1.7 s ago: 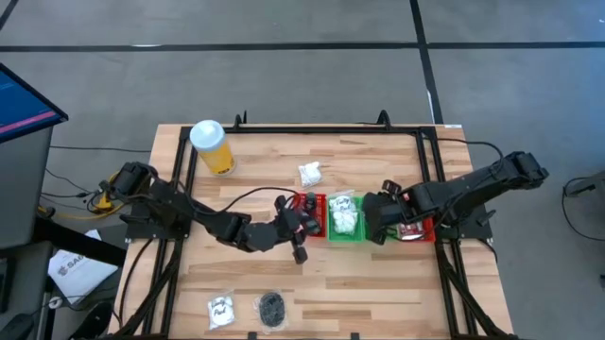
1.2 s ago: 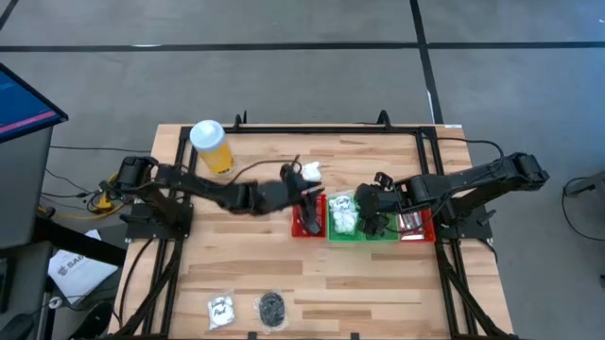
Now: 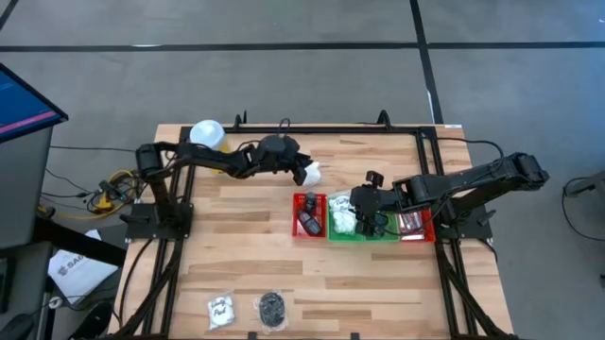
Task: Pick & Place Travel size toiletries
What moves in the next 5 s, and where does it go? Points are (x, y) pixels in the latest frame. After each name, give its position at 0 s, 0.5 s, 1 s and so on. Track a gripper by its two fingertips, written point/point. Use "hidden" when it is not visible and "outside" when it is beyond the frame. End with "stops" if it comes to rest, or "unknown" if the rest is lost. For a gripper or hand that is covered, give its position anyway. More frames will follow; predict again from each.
white vanity pack sachet: (310, 174) (310, 174) (310, 174) (309, 177) (307, 180) (309, 178) (308, 168) (312, 177) (315, 185) (318, 191) (319, 195)
robot's left gripper: (311, 158)/(313, 161) (319, 161)/(322, 164) (319, 160)/(321, 163) (312, 165)/(314, 169) (311, 172)/(311, 173) (313, 167)/(313, 167) (313, 159)/(313, 159) (317, 168)/(317, 168) (319, 174)/(319, 174) (319, 181)/(319, 181) (321, 188)/(321, 188)
robot's right gripper: (349, 209)/(351, 199) (348, 209)/(351, 199) (349, 209)/(351, 199) (349, 209)/(351, 199) (349, 209)/(351, 199) (349, 208)/(351, 200) (349, 208)/(351, 200) (344, 208)/(346, 199) (335, 204)/(337, 195) (329, 200)/(333, 186) (316, 205)/(319, 193)

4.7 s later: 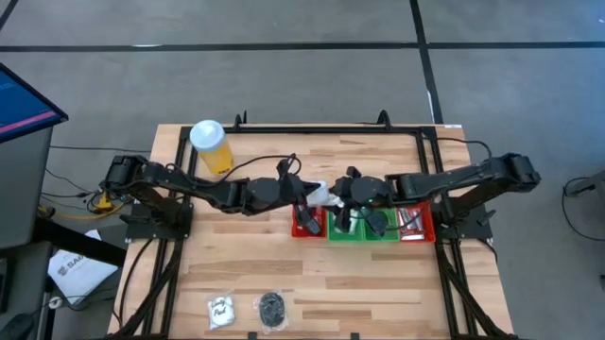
white vanity pack sachet: (319, 194) (319, 195) (320, 199) (329, 210) (336, 218) (340, 219) stops
robot's left gripper: (321, 183)/(321, 183) (321, 189)/(321, 189) (321, 192)/(321, 193) (315, 202)/(315, 204) (308, 235)/(308, 238) (297, 269)/(297, 272) (295, 273)/(295, 276) stops
robot's right gripper: (322, 206)/(326, 192) (315, 201)/(317, 193) (319, 201)/(319, 199) (333, 210)/(333, 209) (343, 223)/(343, 222) (347, 227)/(347, 226) (350, 230)/(350, 229) (348, 236)/(347, 234) (348, 234)/(347, 228) (347, 237)/(346, 223) (344, 236)/(341, 220)

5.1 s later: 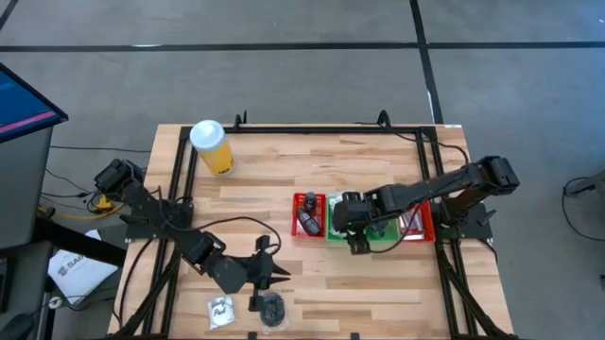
black oval sponge in clear wrapper: (272, 310) (272, 310) (272, 310) (272, 310) (272, 310) (272, 310) (271, 311) (270, 312) (269, 314) (273, 309) (286, 296)
robot's left gripper: (291, 276)/(291, 279) (273, 284)/(273, 288) (272, 293)/(272, 304) (276, 284)/(278, 298) (278, 285)/(280, 298) (276, 290)/(278, 303) (275, 293)/(277, 304) (275, 297)/(275, 298) (274, 300)/(274, 300) (280, 295)/(280, 295) (287, 285)/(287, 285)
robot's right gripper: (344, 238)/(342, 222) (344, 253)/(340, 236) (345, 255)/(341, 239) (345, 256)/(341, 239) (345, 256)/(341, 239) (346, 255)/(342, 239) (346, 255)/(342, 239) (346, 255)/(342, 239) (346, 255)/(342, 239) (346, 255)/(342, 239) (341, 257)/(339, 240)

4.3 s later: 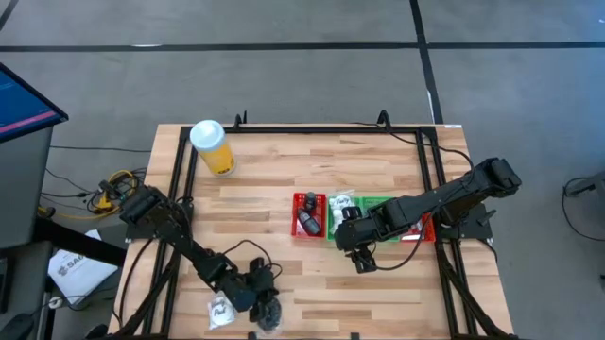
black oval sponge in clear wrapper: (268, 314) (281, 302) (294, 289) (305, 271) (313, 254) (316, 248) (311, 252) (305, 258) stops
robot's left gripper: (278, 295)/(278, 295) (284, 289)/(284, 289) (294, 280)/(294, 280) (307, 263)/(307, 263) (312, 247)/(312, 247) (319, 237)/(319, 237) (318, 231)/(318, 231) (316, 247)/(316, 247) (298, 262)/(298, 266) (291, 259)/(291, 269) (289, 256)/(290, 268)
robot's right gripper: (346, 255)/(342, 239) (345, 255)/(342, 239) (338, 258)/(336, 241) (332, 261)/(330, 244) (327, 263)/(325, 246) (319, 261)/(317, 244) (316, 250)/(316, 249) (324, 254)/(324, 253) (327, 259)/(327, 258) stops

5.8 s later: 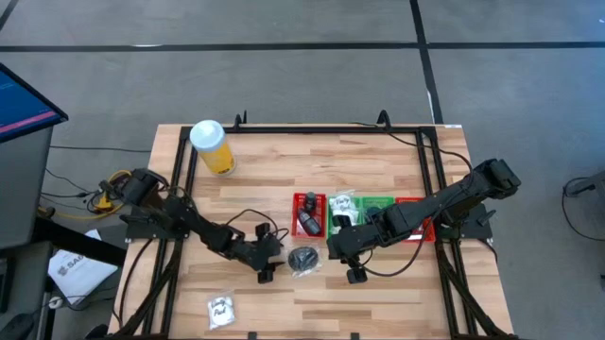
black oval sponge in clear wrapper: (303, 260) (305, 259) (306, 259) (306, 264) (308, 268) stops
robot's left gripper: (284, 247)/(285, 263) (285, 247)/(286, 261) (286, 253)/(286, 254) (287, 263)/(287, 263) (293, 265)/(293, 265) (297, 268)/(297, 268) (300, 269)/(300, 269) stops
robot's right gripper: (330, 258)/(330, 258) (330, 258)/(330, 258) (331, 262)/(331, 261) (332, 262)/(332, 261) (325, 269)/(325, 268) (318, 272)/(313, 261) (310, 267)/(305, 252) (309, 274)/(302, 260) (309, 270)/(308, 269) (322, 284)/(318, 276) (327, 285)/(319, 269)

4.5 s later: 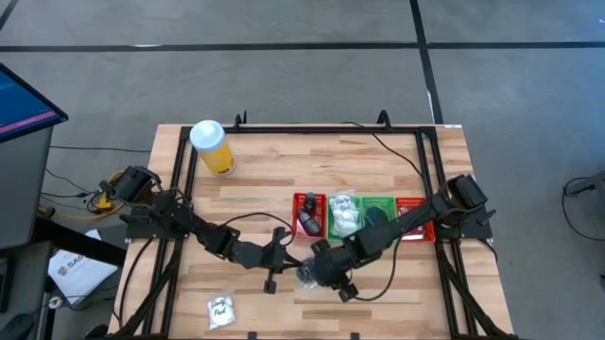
black oval sponge in clear wrapper: (309, 273) (309, 270) (308, 266) (308, 268) (309, 274) (320, 264) (342, 237) (369, 215) (376, 216) stops
robot's right gripper: (322, 284)/(318, 276) (327, 285)/(319, 269) (328, 277)/(321, 262) (326, 267)/(325, 267) (325, 273)/(325, 273) (337, 259)/(337, 259) (362, 234)/(362, 234) (389, 220)/(389, 220) (397, 219)/(397, 219) (399, 222)/(399, 222) (392, 221)/(392, 221)

